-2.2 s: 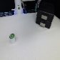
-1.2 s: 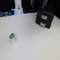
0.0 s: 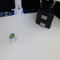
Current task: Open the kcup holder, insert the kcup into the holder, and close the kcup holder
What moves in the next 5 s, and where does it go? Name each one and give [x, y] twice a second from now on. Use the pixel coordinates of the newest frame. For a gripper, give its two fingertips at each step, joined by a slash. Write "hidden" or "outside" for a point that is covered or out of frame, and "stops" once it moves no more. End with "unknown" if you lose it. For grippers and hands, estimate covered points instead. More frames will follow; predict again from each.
black k-cup holder drawer with silver handle: [45, 16] [45, 16] [45, 16] [45, 16] [45, 16] [45, 16] [45, 18] [45, 19] [44, 20] [44, 21] [43, 22]
robot gripper: [41, 8]/[50, 11] [42, 11]/[49, 15] [42, 15]/[49, 19] [41, 18]/[48, 21] [41, 18]/[47, 21] [41, 19]/[47, 22] [40, 21]/[46, 24] [39, 23]/[46, 27] [39, 25]/[45, 29] [38, 27]/[45, 32] [37, 29]/[45, 34]

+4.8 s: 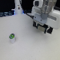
robot gripper: [37, 29]/[45, 33] [36, 29]/[45, 34] [35, 29]/[44, 36] [33, 27]/[40, 37] [29, 27]/[33, 39] [26, 28]/[27, 40] [20, 29]/[20, 40] [17, 31]/[16, 43] [13, 34]/[12, 45] [12, 34]/[11, 46] [13, 34]/[12, 45]

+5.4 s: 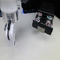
white k-cup with green lid: [12, 38] [12, 38] [12, 38] [12, 38] [12, 38] [13, 37] [17, 29] [22, 20] [29, 12] [35, 9] [39, 8]
robot gripper: [14, 34]/[14, 45] [14, 36]/[13, 45] [14, 34]/[13, 45] [14, 34]/[13, 45] [14, 36]/[13, 42] [14, 35]/[14, 41] [18, 26]/[18, 31] [22, 17]/[24, 21] [29, 9]/[32, 13] [34, 7]/[38, 9] [38, 6]/[42, 8]

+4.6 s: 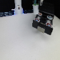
white k-cup with green lid: [36, 9] [40, 8] [43, 10] [43, 13] [43, 16] [44, 16] [45, 17] [44, 19] [44, 20] stops
robot gripper: [35, 6]/[39, 9] [39, 6]/[43, 8] [41, 7]/[46, 9] [41, 10]/[46, 12] [40, 12]/[47, 15] [40, 12]/[47, 15] [40, 12]/[47, 16] [38, 11]/[46, 15] [37, 11]/[44, 15] [37, 10]/[44, 14] [38, 9]/[46, 13]

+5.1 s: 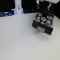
black k-cup holder drawer with silver handle: [43, 23] [43, 23] [43, 23] [43, 23] [43, 23] [43, 23] [43, 23] [43, 23] [43, 22] [44, 22] [44, 20]
robot gripper: [38, 9]/[46, 13] [38, 10]/[46, 14] [38, 12]/[46, 16] [37, 14]/[46, 19] [34, 16]/[44, 22] [33, 22]/[43, 28] [34, 28]/[45, 34] [34, 32]/[45, 35] [36, 33]/[46, 34] [38, 32]/[47, 32] [40, 28]/[48, 28]

